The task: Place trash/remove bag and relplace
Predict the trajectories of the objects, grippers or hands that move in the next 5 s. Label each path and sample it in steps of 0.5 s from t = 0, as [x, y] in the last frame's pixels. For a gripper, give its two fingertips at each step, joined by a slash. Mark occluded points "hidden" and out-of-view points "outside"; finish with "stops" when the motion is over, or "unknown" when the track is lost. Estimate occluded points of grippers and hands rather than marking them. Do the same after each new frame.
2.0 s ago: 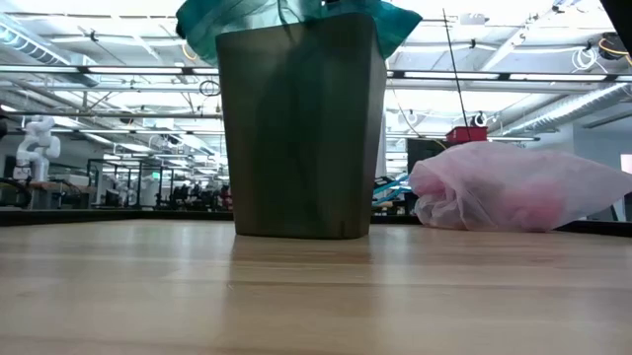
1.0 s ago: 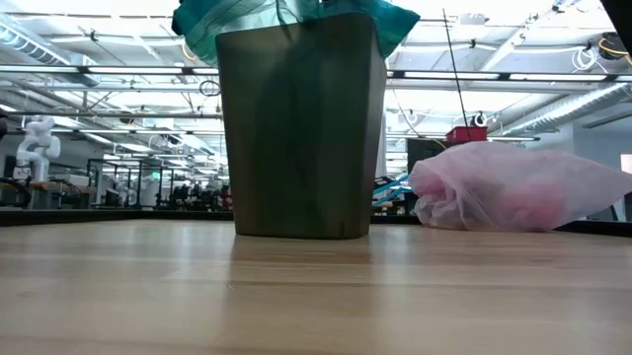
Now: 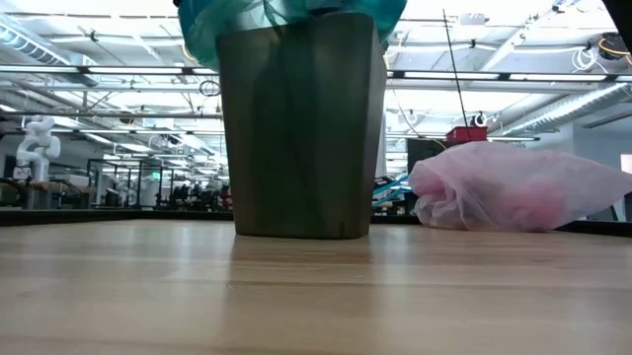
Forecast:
robot's left gripper: [257, 40]/[257, 40] [273, 74]/[273, 74] [278, 91]/[278, 91] [286, 120]/[286, 120] [276, 112]/[276, 112] [235, 26]/[235, 26] [250, 36]/[250, 36] [241, 17]/[241, 17] outside outside outside

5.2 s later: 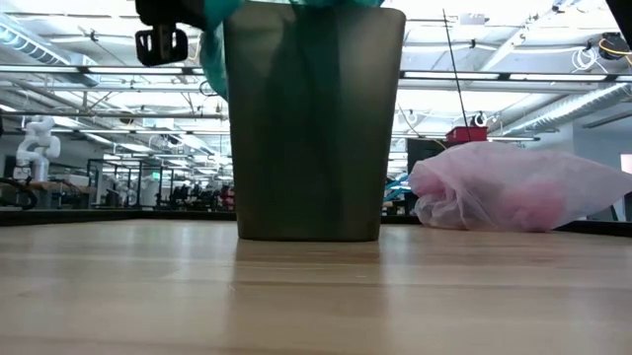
dark translucent trash bin: [312, 119] [316, 121] [318, 121] [318, 121] [320, 121] [321, 121] [321, 121] [322, 122] [325, 122] stops
teal trash bag: [297, 69] [300, 71] [302, 72] [302, 72] [305, 72] [311, 73] [319, 74] [324, 75] [327, 76] stops
robot's left gripper: [217, 7]/[217, 7] [229, 48]/[229, 48] [233, 56]/[233, 56] [232, 53]/[232, 53] [235, 54]/[235, 54] [233, 54]/[233, 54] [234, 55]/[234, 55] [236, 58]/[236, 58] [237, 63]/[238, 59] [232, 61]/[239, 40] [216, 62]/[222, 39]
robot's right gripper: [302, 31]/[302, 31] [312, 37]/[312, 37] [316, 39]/[316, 39] outside outside [405, 15]/[404, 16] [427, 13]/[427, 13] [432, 39]/[432, 39] [441, 39]/[438, 50] outside outside

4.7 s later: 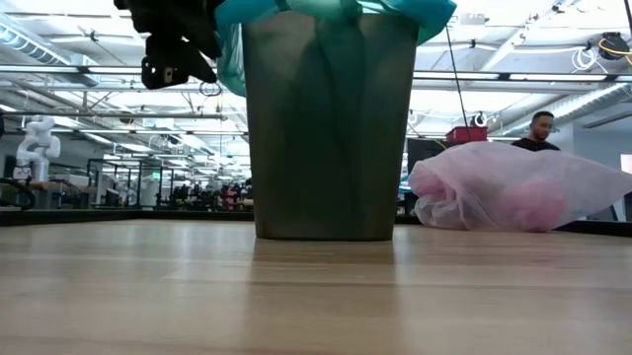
dark translucent trash bin: [328, 123] [328, 123] [328, 123] [328, 123] [329, 123] [331, 124] [332, 125] [316, 128] [296, 132] [298, 130] [299, 127]
teal trash bag: [331, 77] [330, 78] [331, 84] [331, 81] [332, 82] [334, 82] [333, 83] [318, 90] [299, 98] [299, 94] [299, 91]
robot's left gripper: [219, 64]/[224, 41] [213, 60]/[219, 36] [221, 1]/outside outside [280, 26]/[288, 5] [284, 28]/[293, 7] [281, 32]/[289, 11] [281, 26]/[284, 19] [282, 20]/[283, 20] [284, 19]/[284, 19] [283, 13]/[283, 12]
robot's right gripper: outside outside outside outside outside/[349, 2] [345, 58]/[355, 55] [364, 49]/[364, 49] [371, 50]/[371, 50] outside [331, 44]/[330, 42] [327, 70]/[327, 70]

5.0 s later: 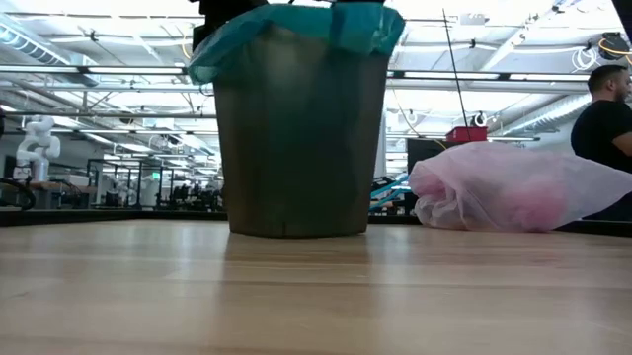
dark translucent trash bin: [299, 127] [307, 122] [318, 117] [321, 113] [318, 110] [317, 110] [317, 110] [315, 110] [315, 110] [315, 111] [311, 114]
teal trash bag: [299, 91] [299, 83] [306, 77] [317, 73] [323, 70] [325, 69] [324, 69] [320, 68] [317, 67] [319, 70] [317, 75]
robot's left gripper: [283, 13]/[283, 12] outside outside [282, 2]/[282, 2] [279, 7]/[279, 7] [279, 7]/[279, 7] [278, 6]/[278, 6] [276, 2]/[276, 1] [275, 2]/[275, 2] [275, 3]/[275, 3] outside
robot's right gripper: [327, 70]/[327, 70] [335, 85]/[335, 85] [363, 91]/[363, 91] [396, 100]/[396, 100] [417, 86]/[417, 87] [431, 21]/[431, 41] outside outside/[376, 1] outside outside [405, 47]/[405, 47]

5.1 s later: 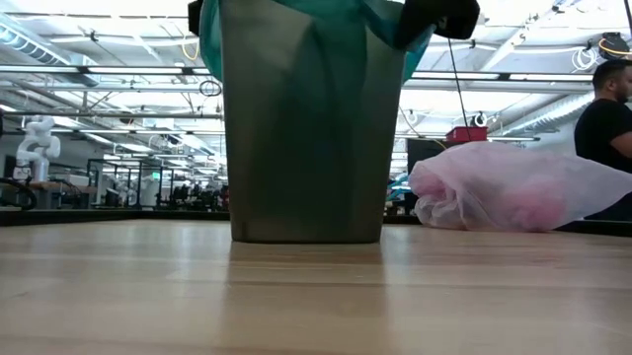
robot's right gripper: [402, 45]/[402, 45] [399, 43]/[399, 43] [395, 47]/[395, 47] [395, 47]/[395, 47] [396, 45]/[396, 45] [396, 46]/[396, 46] [390, 64]/[390, 64] stops

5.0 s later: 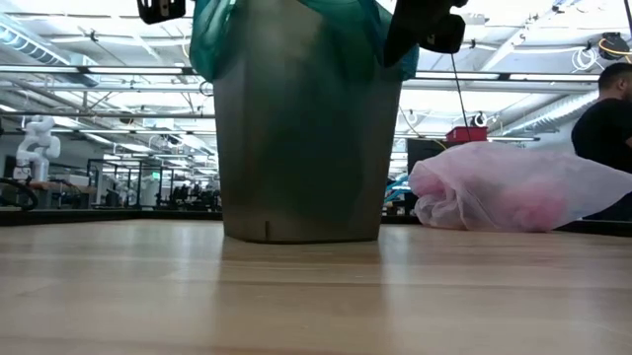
teal trash bag: [308, 79] [310, 82] [313, 86] [311, 83] [308, 80] [307, 80] [306, 81] [306, 81] [311, 83] [315, 84] [319, 86]
robot's left gripper: outside [212, 17]/[212, 17] [219, 49]/[219, 49] [223, 58]/[223, 58] [219, 75]/[219, 75] [222, 56]/[222, 56] [219, 9]/[219, 9] outside outside [256, 16]/[256, 16] [249, 12]/[249, 12]
robot's right gripper: [390, 63]/[390, 63] [386, 69]/[386, 69] [400, 105]/[400, 105] [393, 14]/[395, 26] outside [408, 45]/[408, 48] [421, 63]/[421, 63] [402, 34]/[402, 35] outside/[400, 16] outside/[403, 4] [421, 31]/[423, 38]

